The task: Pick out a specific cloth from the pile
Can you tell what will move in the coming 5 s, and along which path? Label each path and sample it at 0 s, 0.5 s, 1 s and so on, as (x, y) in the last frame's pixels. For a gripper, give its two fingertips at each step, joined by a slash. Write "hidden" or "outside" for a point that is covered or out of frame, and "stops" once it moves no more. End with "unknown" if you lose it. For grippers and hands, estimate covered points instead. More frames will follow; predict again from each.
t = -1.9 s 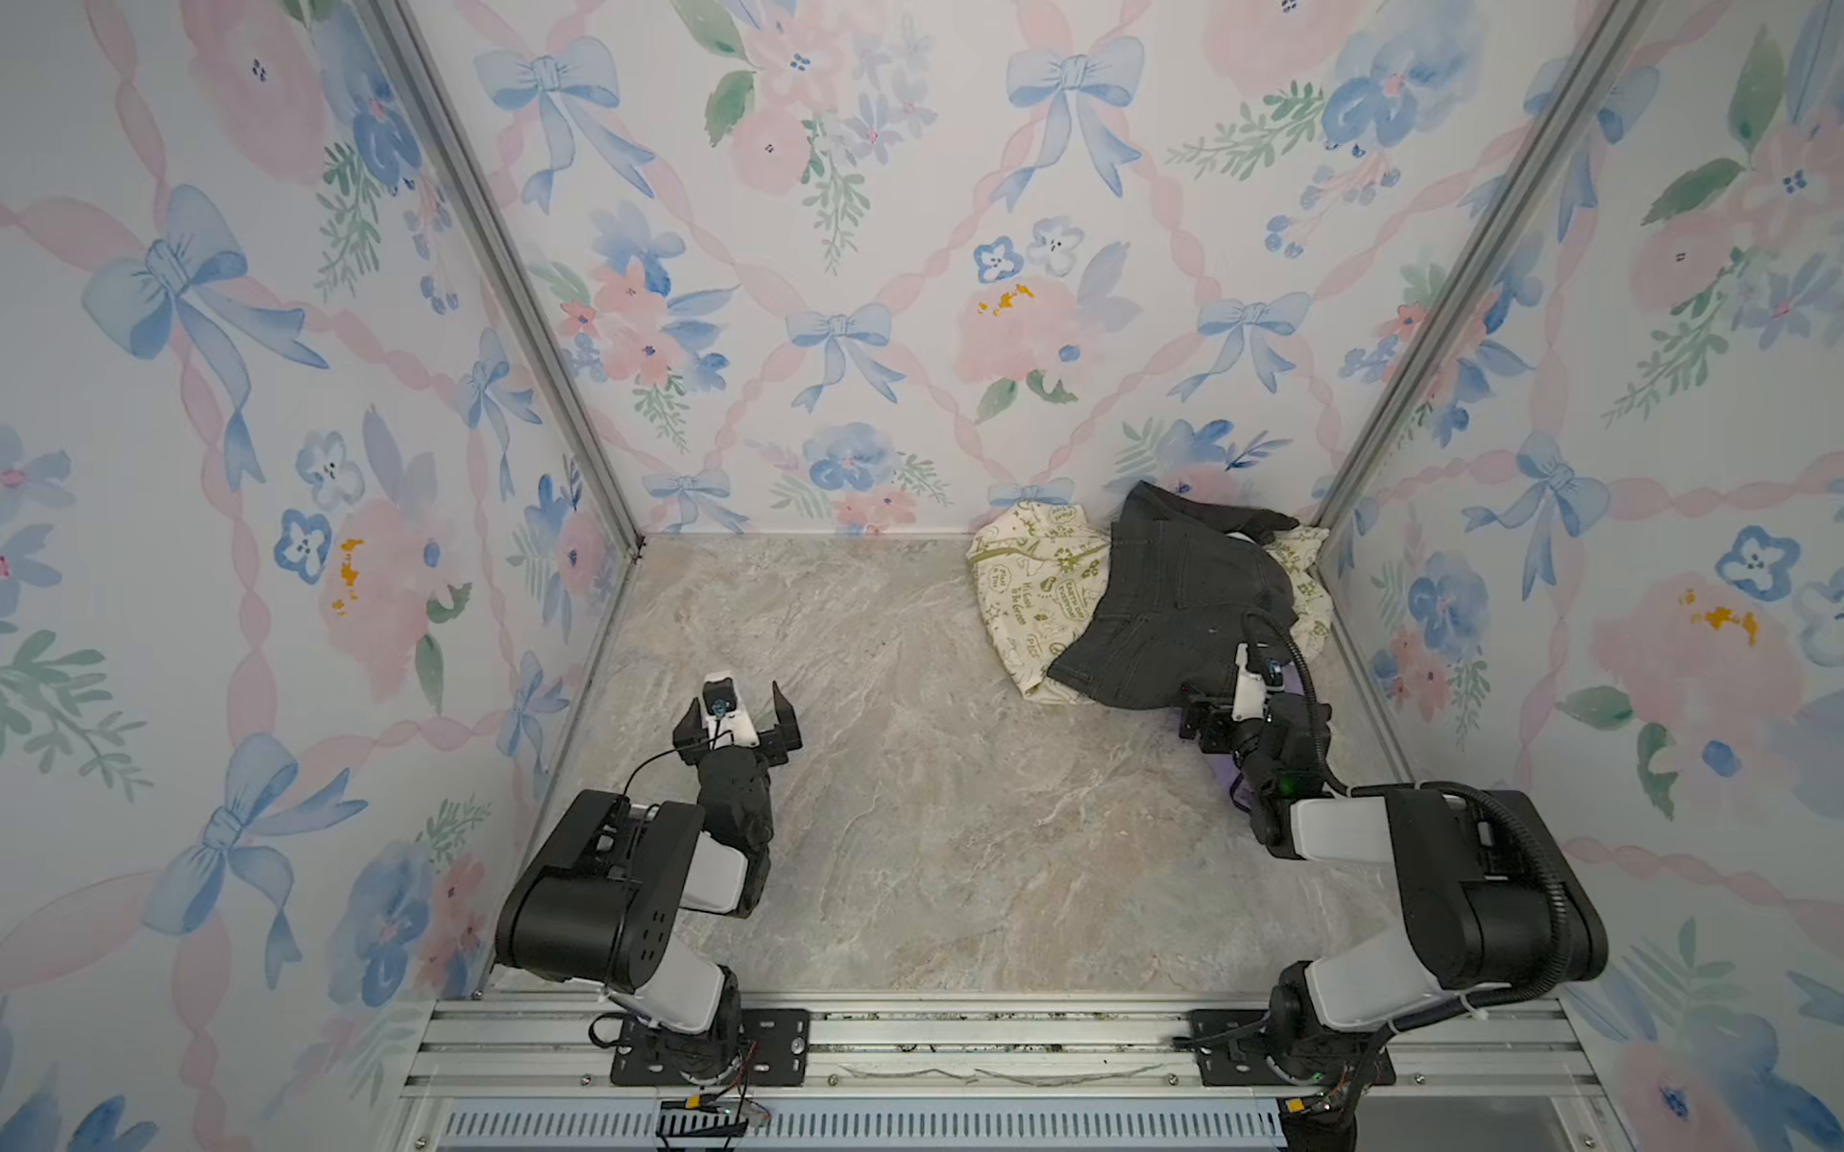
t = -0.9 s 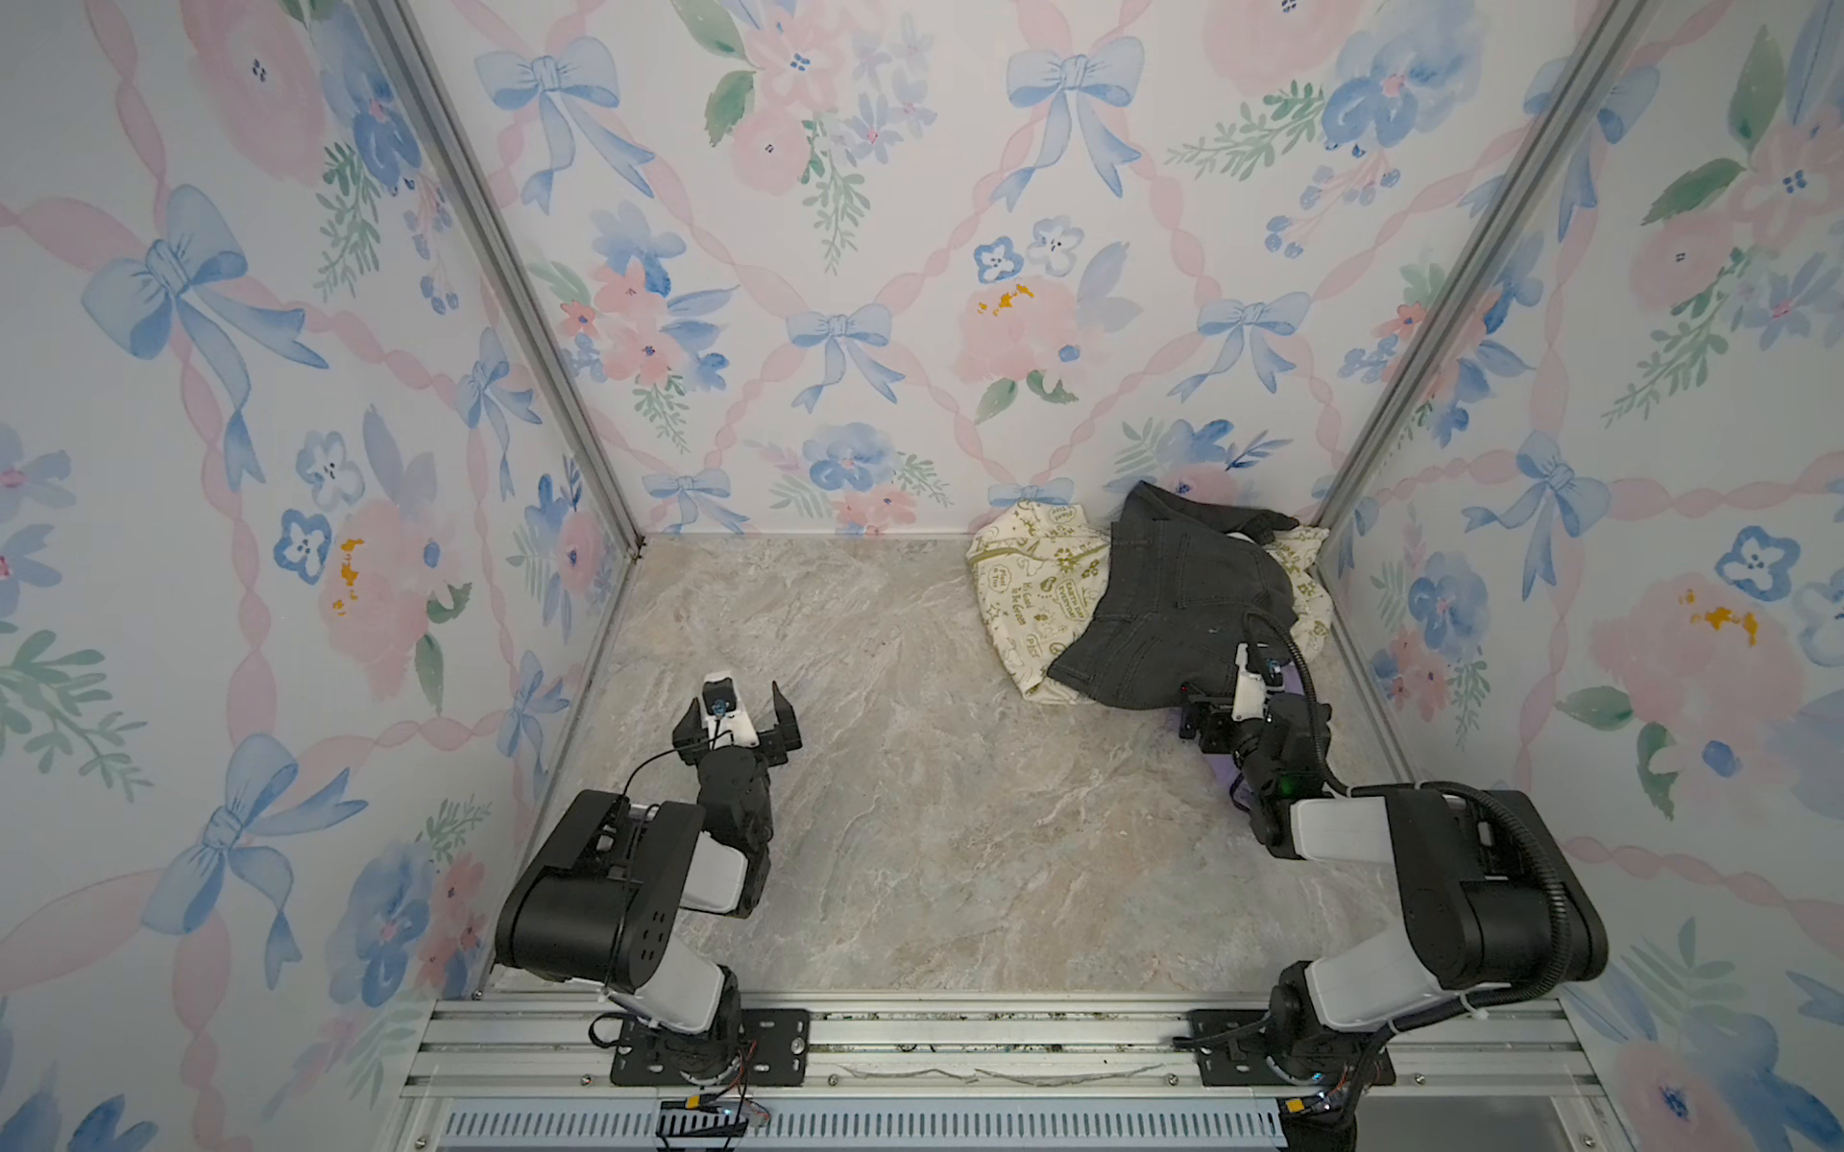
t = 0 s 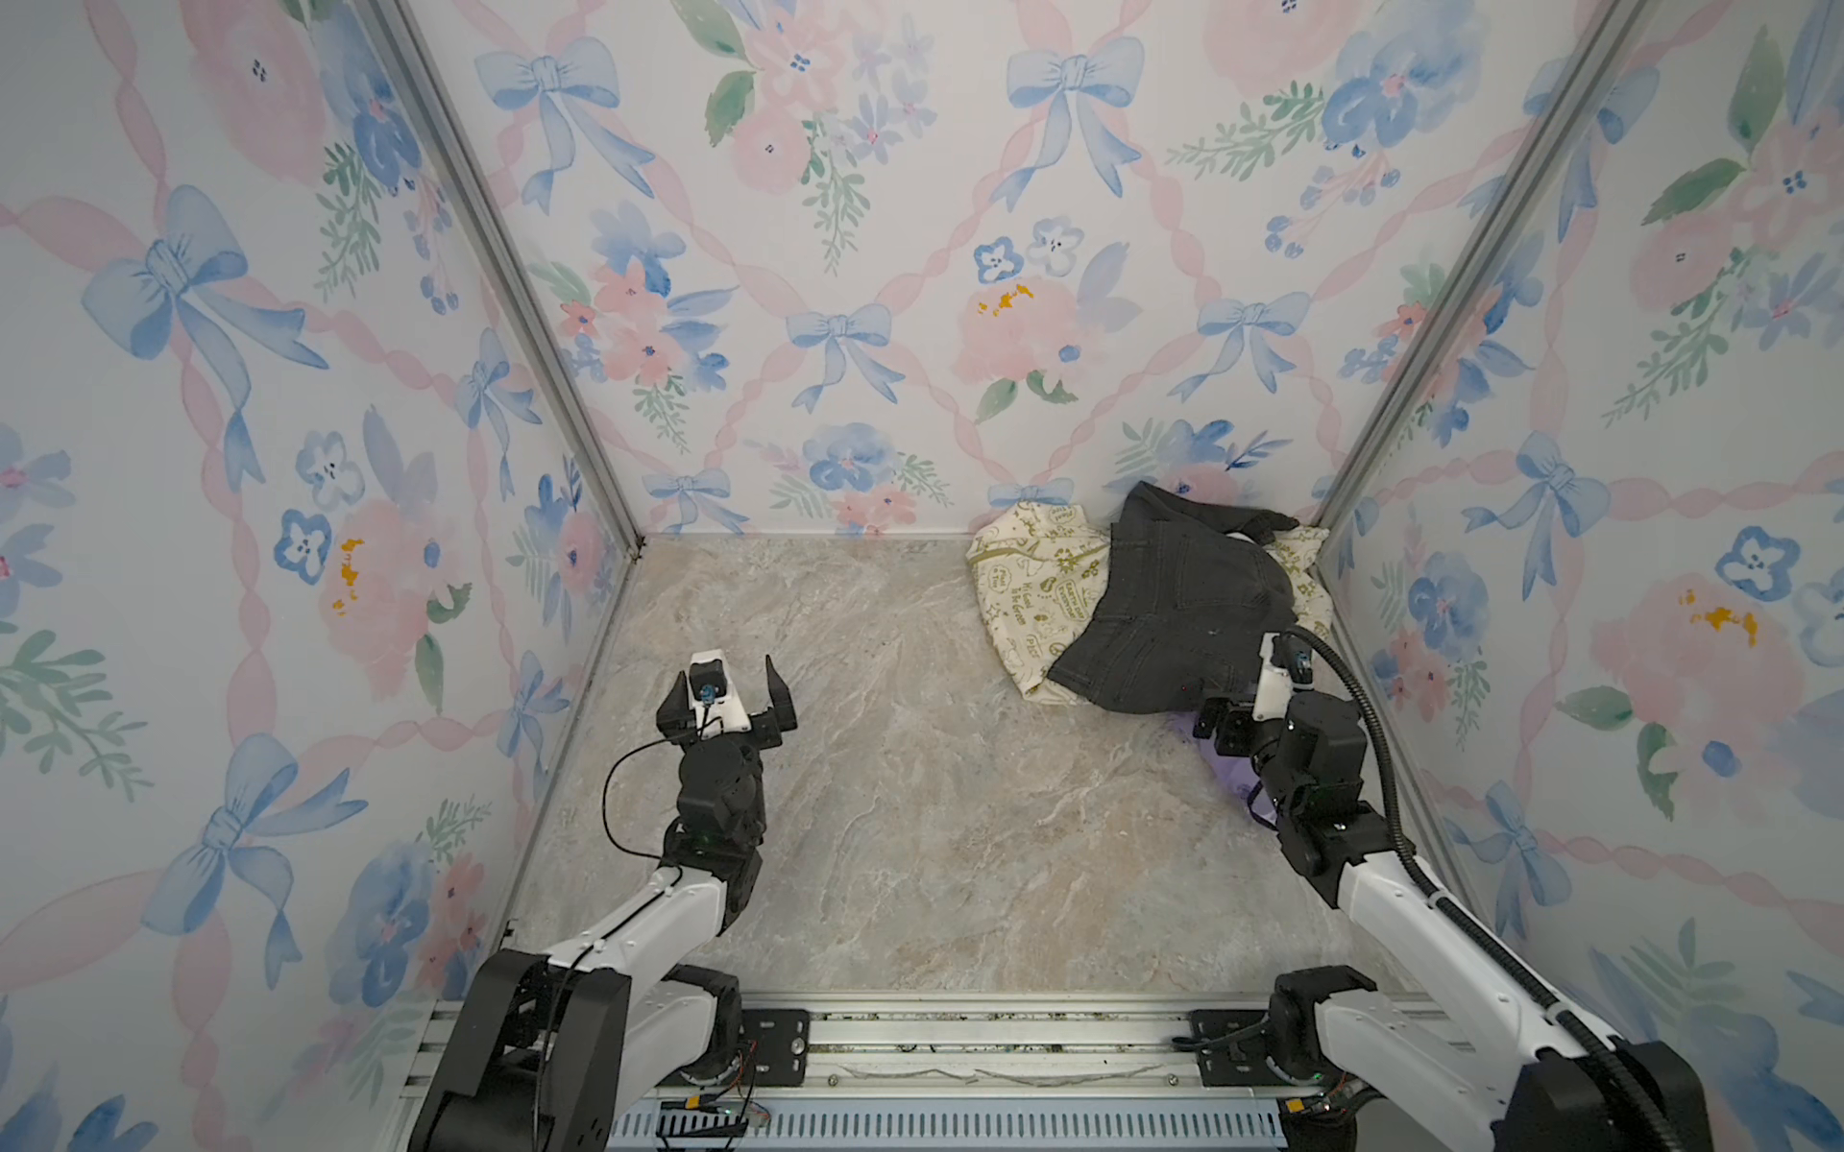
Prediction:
purple cloth: (1250, 737) (1250, 737) (1250, 737) (1250, 737) (1250, 737) (1253, 737) (1259, 711) (1265, 700) (1269, 686) (1277, 662) (1284, 653)
robot's left gripper: (687, 673)/(768, 659) (744, 641)/(822, 645) (815, 613)/(887, 635) (815, 613)/(887, 635) (819, 621)/(889, 641) (825, 608)/(895, 629) (832, 601)/(901, 624) stops
robot's right gripper: (1202, 679)/(1280, 683) (1313, 703)/(1391, 750) (1272, 726)/(1306, 759) (1261, 735)/(1277, 755) (1258, 746)/(1260, 747) (1274, 707)/(1275, 708) (1298, 643)/(1299, 644) (1316, 618)/(1317, 619) (1330, 586)/(1331, 588) (1352, 532)/(1354, 533) (1374, 467)/(1375, 468)

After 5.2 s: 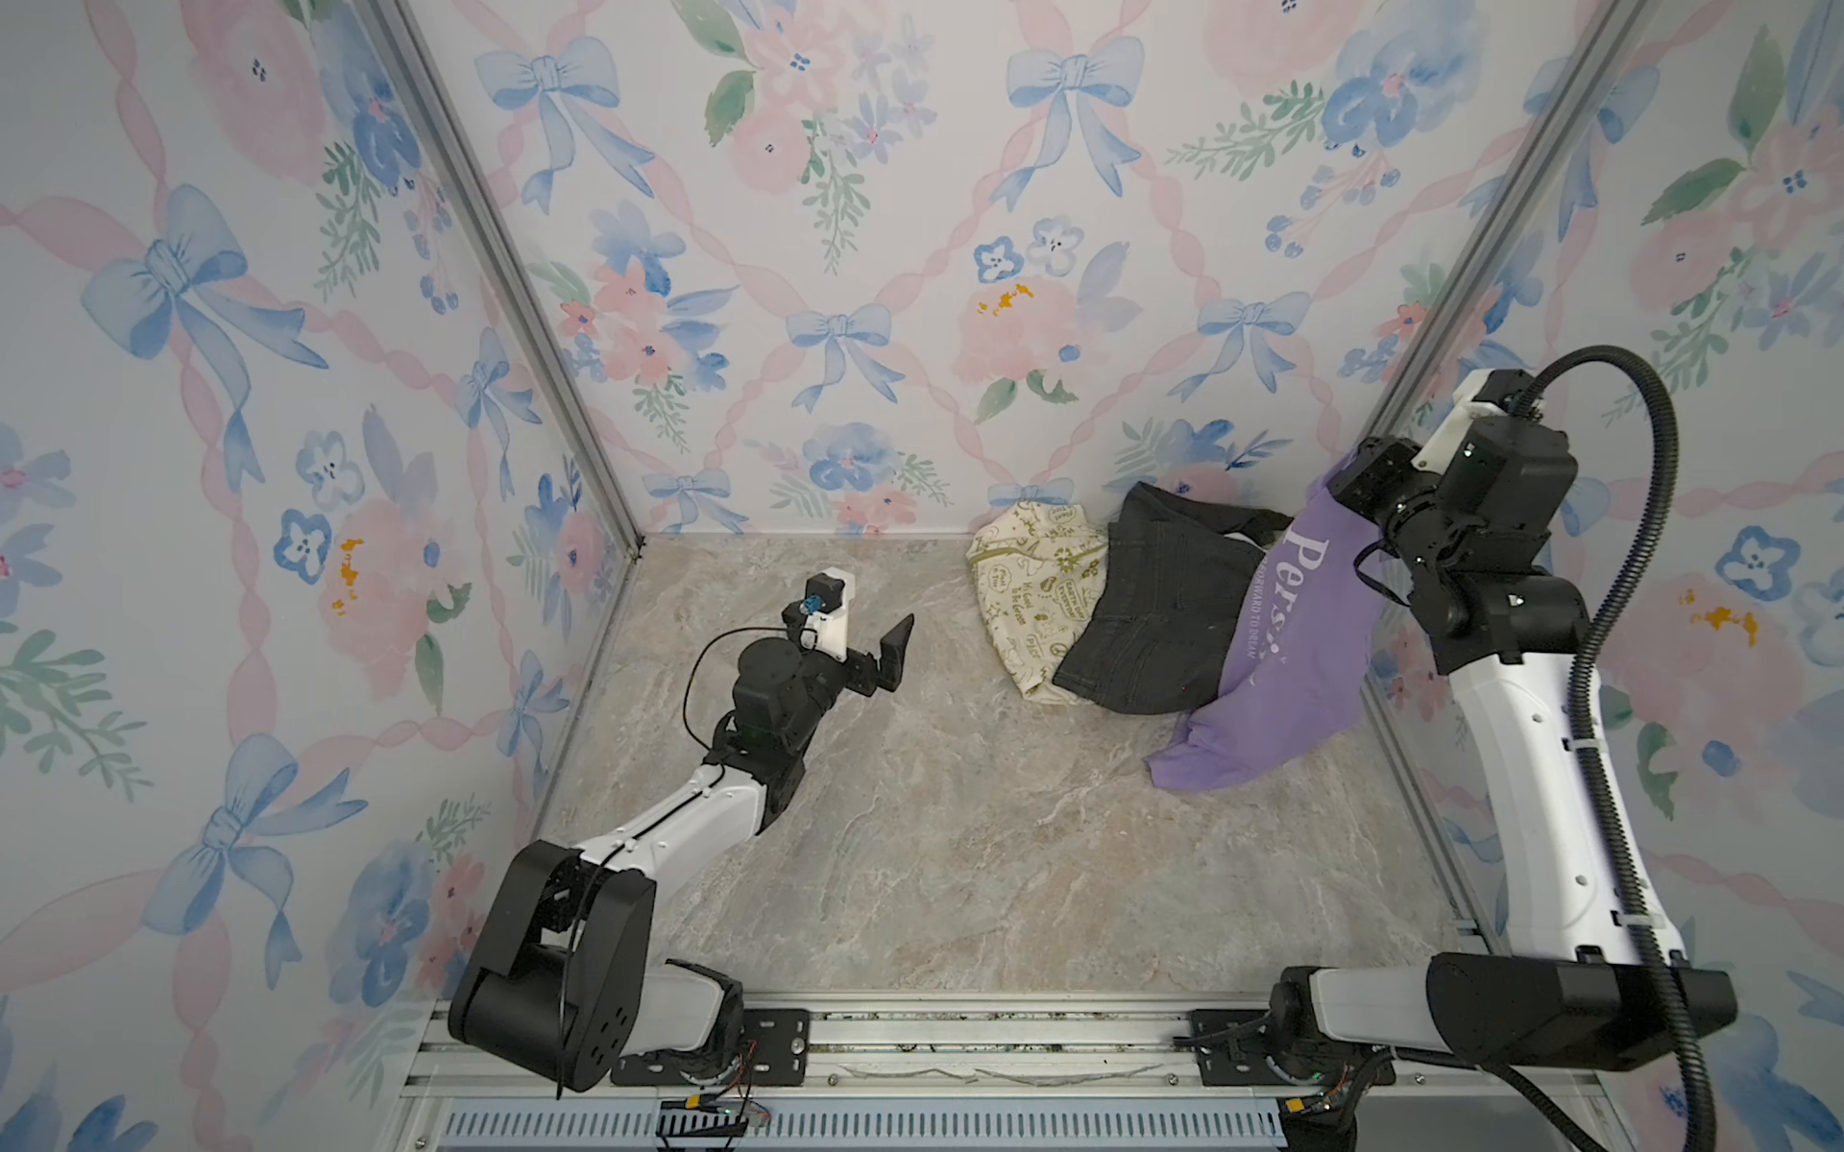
purple cloth: (1285, 657) (1260, 629) (1219, 634) (1180, 655) (1157, 666) (1154, 668) (1156, 667) (1158, 671) (1154, 681) (1128, 664) (1069, 655)
robot's left gripper: (843, 592)/(910, 619) (842, 589)/(910, 616) (850, 590)/(917, 618) (917, 556)/(974, 592) (1002, 569)/(1039, 594) (1026, 590)/(1050, 604) (1039, 605)/(1051, 610) (1046, 604)/(1048, 605) (1045, 558)/(1046, 559) (1048, 509)/(1050, 510) (1022, 451)/(1025, 452)
robot's right gripper: (1365, 441)/(1367, 442) (1286, 387)/(1288, 387) (1128, 421)/(1130, 421) (1032, 499)/(1033, 498) (1005, 522)/(1006, 522) (997, 525)/(999, 525) (1002, 520)/(1003, 520) (1020, 511)/(1022, 511) (1063, 507)/(1096, 512) (1075, 508)/(1125, 516) (1092, 500)/(1151, 510)

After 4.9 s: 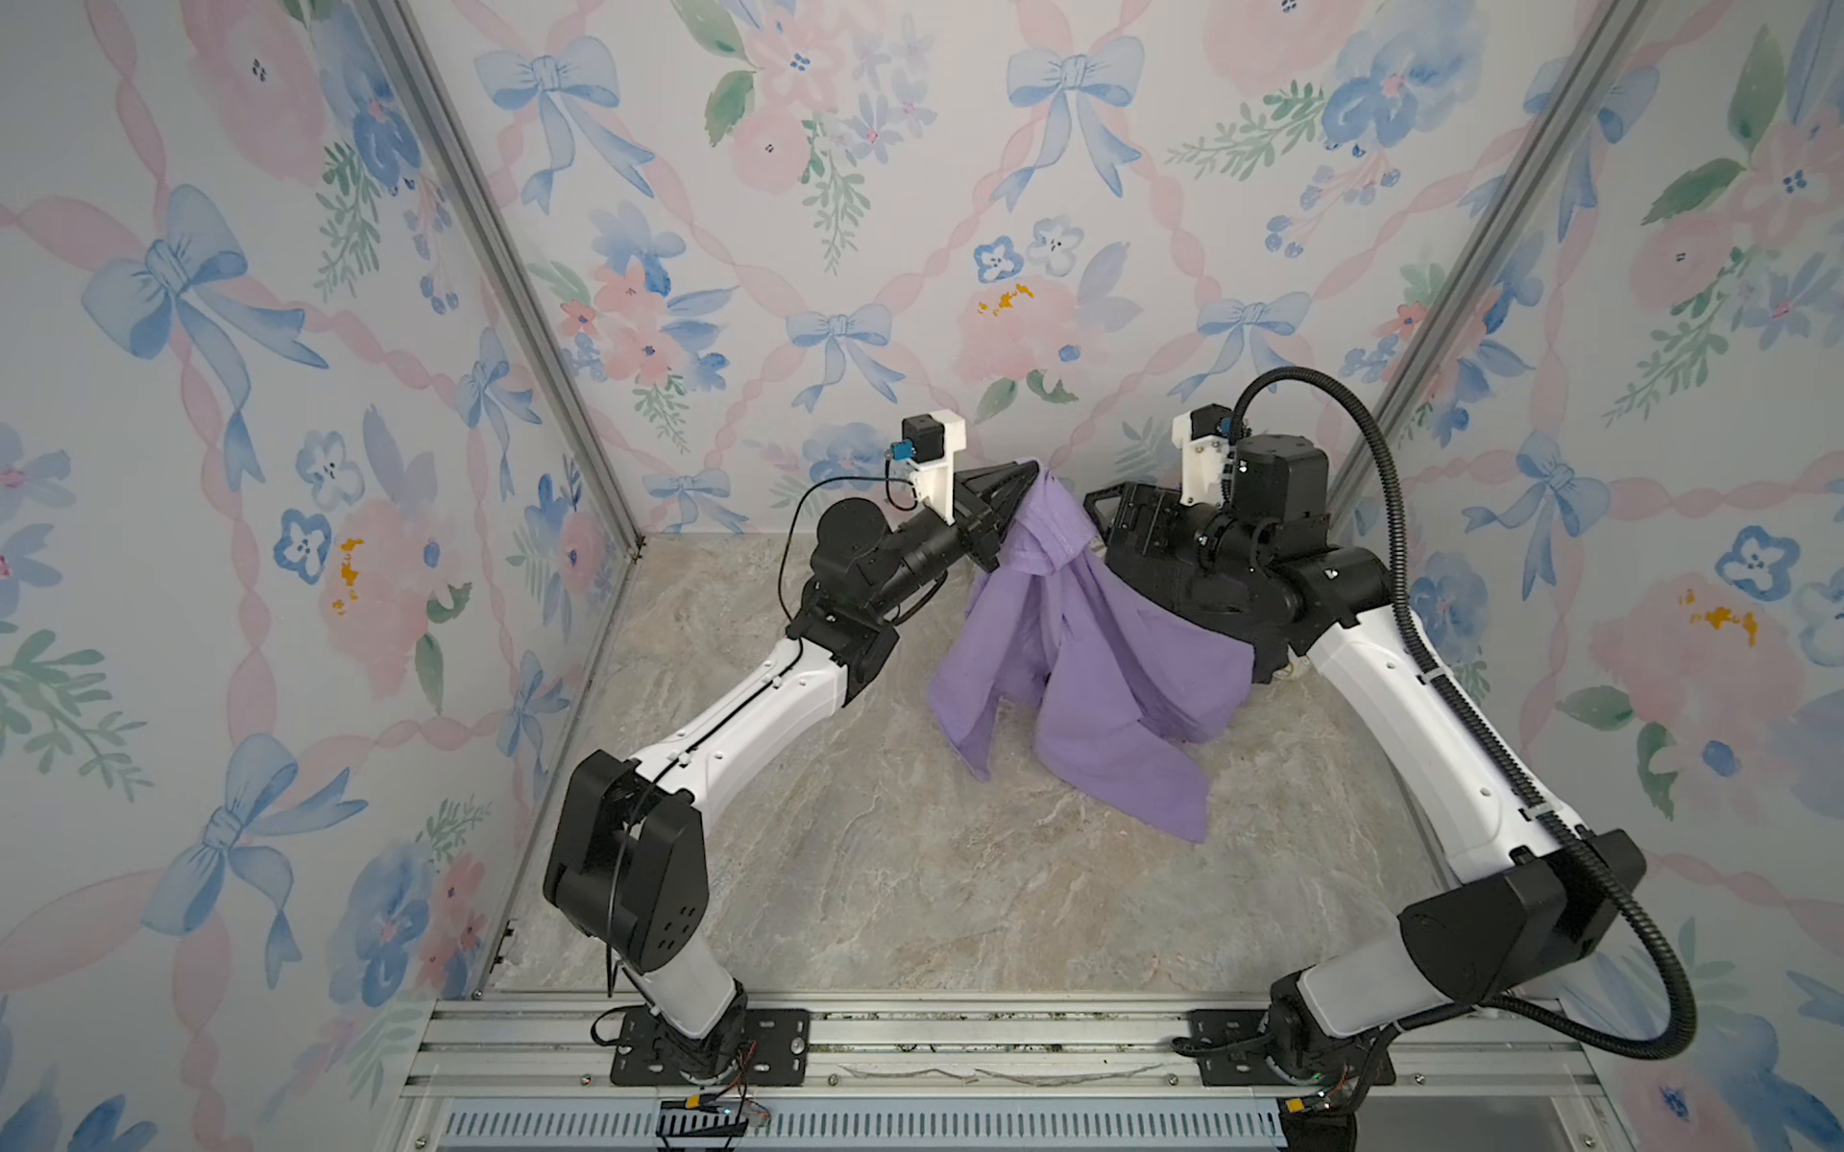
purple cloth: (1089, 660) (991, 639) (933, 608) (830, 573) (809, 536) (812, 585) (811, 611) (804, 630) stops
robot's left gripper: (1031, 465)/(1033, 466) (981, 421)/(983, 423) (893, 388)/(895, 388) (791, 360)/(794, 360) (750, 298)/(753, 298) (779, 518)/(781, 518) (773, 620)/(775, 620) (782, 733)/(783, 732) (783, 747)/(804, 733) (716, 634)/(770, 600) (662, 605)/(745, 581)
robot's right gripper: (1090, 499)/(1147, 508) (1089, 510)/(1151, 520) (1080, 508)/(1140, 520) (1064, 499)/(1123, 510) (1055, 488)/(1114, 500) (1055, 488)/(1114, 501) (1044, 494)/(1102, 508) (1035, 516)/(1092, 530) (1034, 523)/(1091, 537) (1048, 534)/(1105, 545) (1125, 551)/(1200, 550)

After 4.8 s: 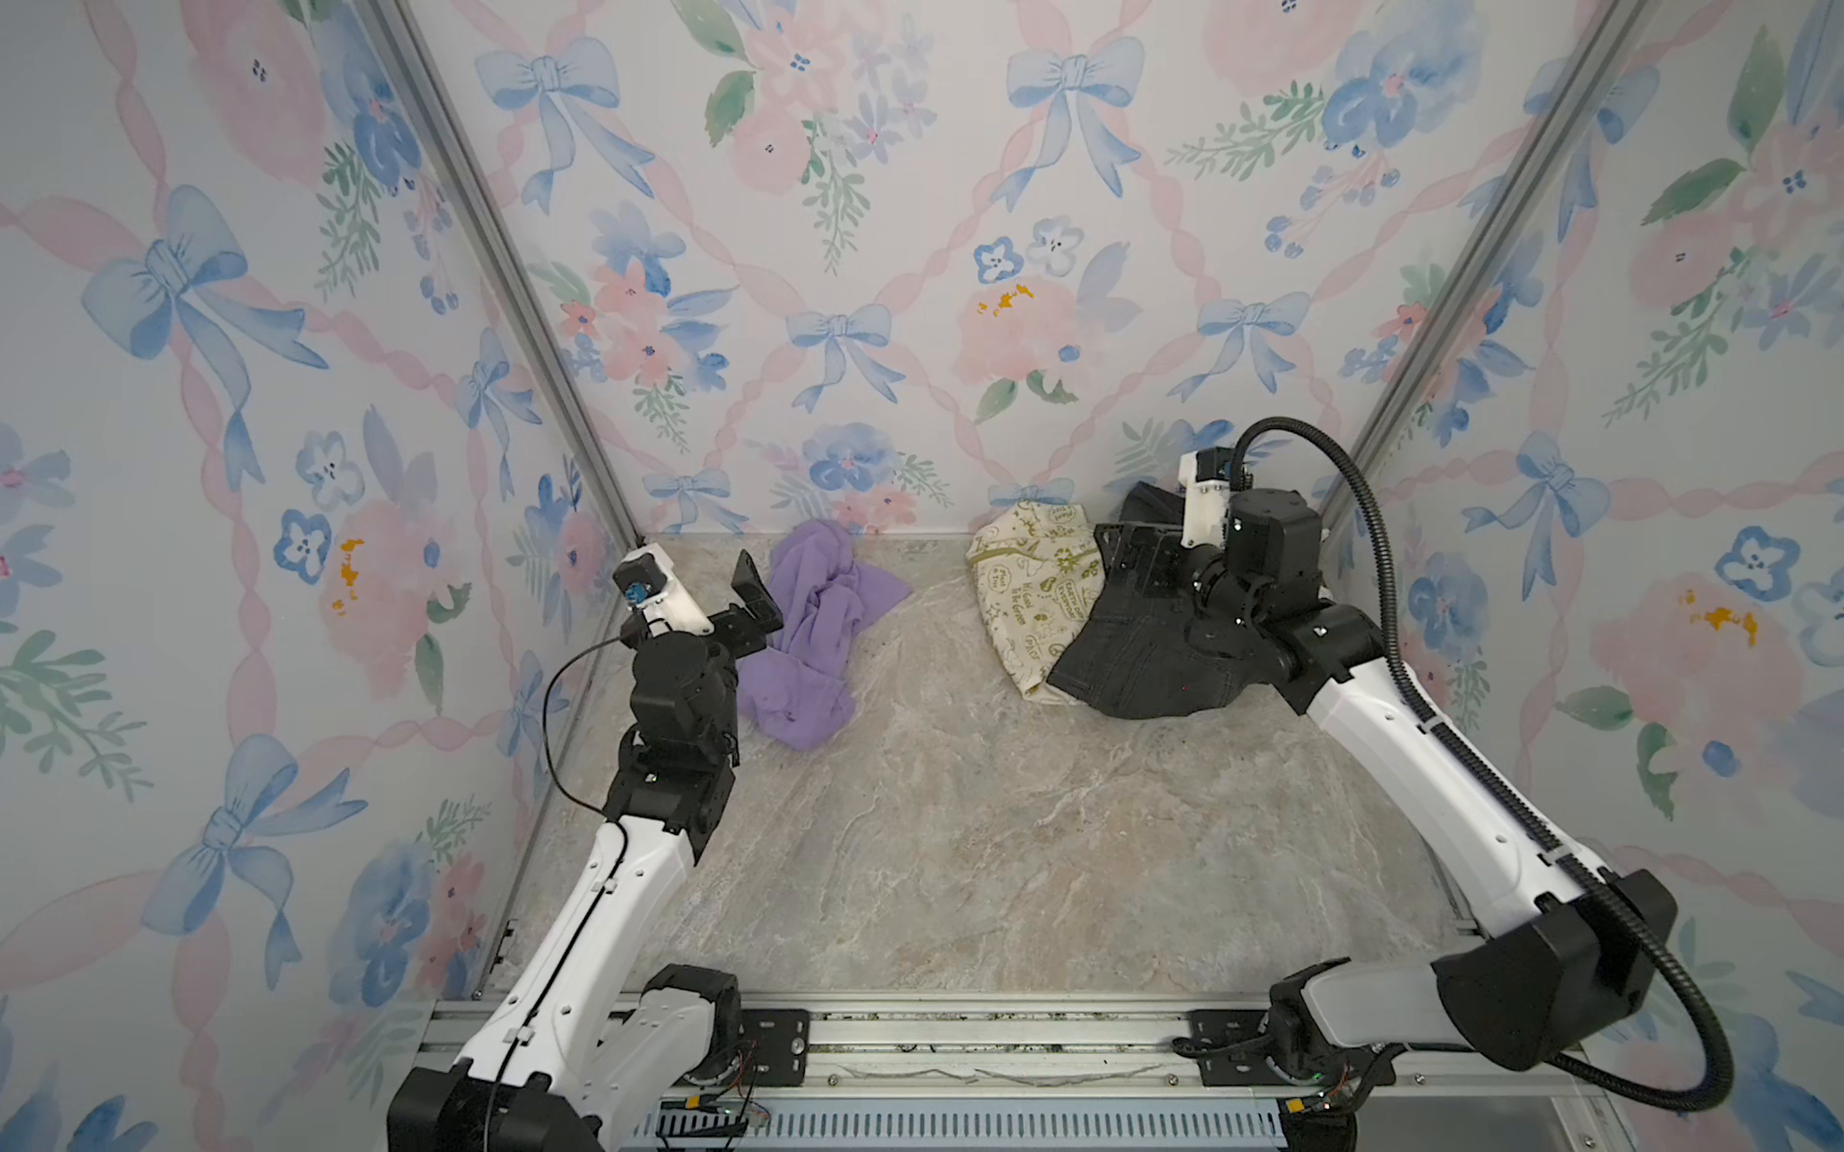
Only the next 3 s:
robot's left gripper: (665, 586)/(744, 556) (671, 676)/(747, 655) (685, 657)/(757, 641) (683, 661)/(758, 646) (684, 695)/(756, 677) (696, 696)/(767, 682) (706, 704)/(779, 694)
robot's right gripper: (1099, 529)/(1166, 533) (1153, 643)/(1229, 636) (1186, 669)/(1260, 668) (1185, 674)/(1256, 674) (1182, 685)/(1253, 685) (1192, 704)/(1263, 709) (1192, 695)/(1263, 700)

